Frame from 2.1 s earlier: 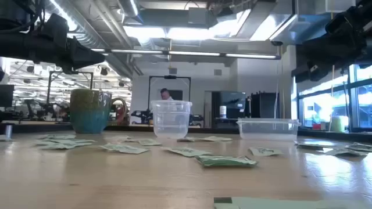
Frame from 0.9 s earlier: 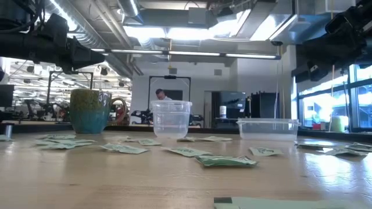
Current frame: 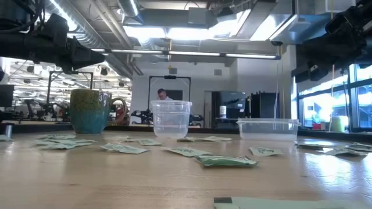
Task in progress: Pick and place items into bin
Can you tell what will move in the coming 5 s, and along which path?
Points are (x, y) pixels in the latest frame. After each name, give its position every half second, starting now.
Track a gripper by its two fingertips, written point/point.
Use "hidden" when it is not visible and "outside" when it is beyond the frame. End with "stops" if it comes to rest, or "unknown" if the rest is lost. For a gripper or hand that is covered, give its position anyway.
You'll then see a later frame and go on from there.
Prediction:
robot's right gripper: (302, 44)/(297, 50) (300, 39)/(295, 44) (296, 43)/(293, 48) (317, 74)/(317, 76) (322, 88)/(323, 89) (322, 87)/(325, 92) (347, 111)/(354, 112) (358, 132)/(364, 132) (362, 143)/(368, 142) (364, 150)/(370, 148) (365, 150)/(370, 149)

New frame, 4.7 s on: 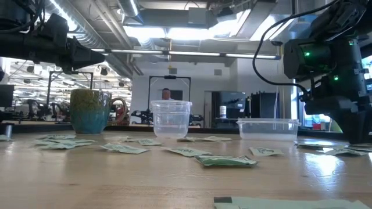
green sweetener packet: (359, 145) (359, 144) (347, 126) (297, 102) (267, 111) (265, 125) (265, 130) (266, 136) stops
robot's right gripper: (365, 150)/(370, 148) (366, 150)/(367, 149) (357, 132)/(357, 132) (285, 93)/(285, 93) (266, 117)/(266, 117) (267, 125)/(267, 124) (264, 117)/(266, 115) (274, 71)/(276, 74) (296, 97)/(300, 97) (314, 109)/(319, 107) (305, 119)/(311, 121)

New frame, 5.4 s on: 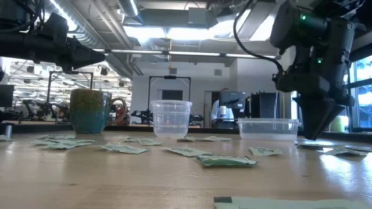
green sweetener packet: (316, 143) (315, 143) (304, 125) (287, 107) (260, 96) (259, 111) (257, 110) (256, 110) (256, 110) (264, 119) (278, 135)
green sweetener packet: (315, 146) (315, 146) (310, 147) (306, 148) stops
robot's right gripper: (310, 139)/(313, 139) (320, 153)/(323, 153) (317, 147)/(317, 147) (284, 91)/(284, 91) (264, 99)/(264, 99) (267, 112)/(267, 112) (264, 111)/(264, 111) (263, 110)/(264, 110) (264, 110)/(264, 110) (261, 110)/(265, 110) (256, 106)/(260, 107)

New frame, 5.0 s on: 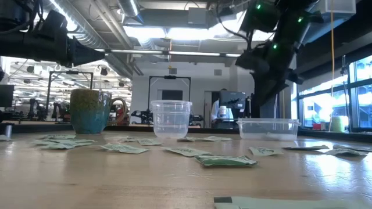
round clear plastic tub: (171, 119) (171, 119) (171, 119) (171, 119) (171, 119) (171, 119) (171, 119) (170, 119) (166, 119) (162, 118) (161, 118)
robot's left gripper: (104, 58)/(105, 57) (105, 55)/(105, 54) (104, 52)/(103, 50) (115, 35)/(111, 29) (179, 49)/(177, 45) (222, 81)/(223, 81) (225, 112)/(226, 115) (222, 125)/(224, 126) (221, 130)/(222, 132) (222, 137)/(223, 140) (223, 140)/(223, 141)
robot's right gripper: (256, 105)/(259, 105) (238, 91)/(241, 93) (235, 83)/(237, 86) (259, 77)/(261, 80) (265, 46)/(266, 48) (283, 73)/(284, 75) (281, 71)/(283, 73) (281, 71)/(283, 73) (276, 63)/(278, 65) stops

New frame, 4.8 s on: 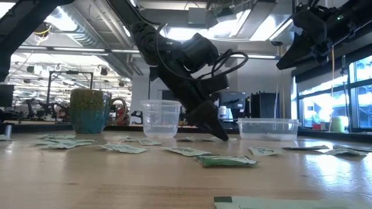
green sweetener packet: (223, 139) (223, 139) (221, 139) (222, 139) (225, 140) (231, 143) (229, 143) (228, 143) (225, 143) (211, 126) (181, 85)
robot's left gripper: (223, 139)/(223, 141) (224, 142)/(224, 142) (224, 137)/(224, 137) (230, 130)/(230, 130) (227, 143)/(227, 143) (228, 153)/(228, 153) (228, 154)/(227, 155) (221, 156)/(221, 158) (221, 157)/(221, 157) (207, 133)/(207, 133) (178, 83)/(178, 83)

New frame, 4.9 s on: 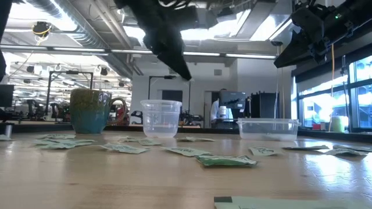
green sweetener packet: (187, 79) (166, 100) (162, 124) (161, 133) (159, 134) (153, 134) stops
green sweetener packet: (199, 139) (199, 139) (199, 139) (199, 139) (199, 139) (199, 139) (198, 139) (199, 137) (202, 134) (203, 130) (194, 112)
round clear plastic tub: (161, 118) (161, 118) (161, 118) (161, 118) (159, 118) (153, 118) stops
robot's left gripper: (187, 79)/(187, 79) (166, 103)/(166, 103) (165, 105)/(165, 105) (177, 90)/(177, 90) (205, 97)/(206, 97) (201, 131)/(203, 133) (201, 137)/(202, 140) (201, 138)/(202, 140) (206, 134)/(206, 135) (205, 134)/(205, 135) (202, 115)/(202, 116)

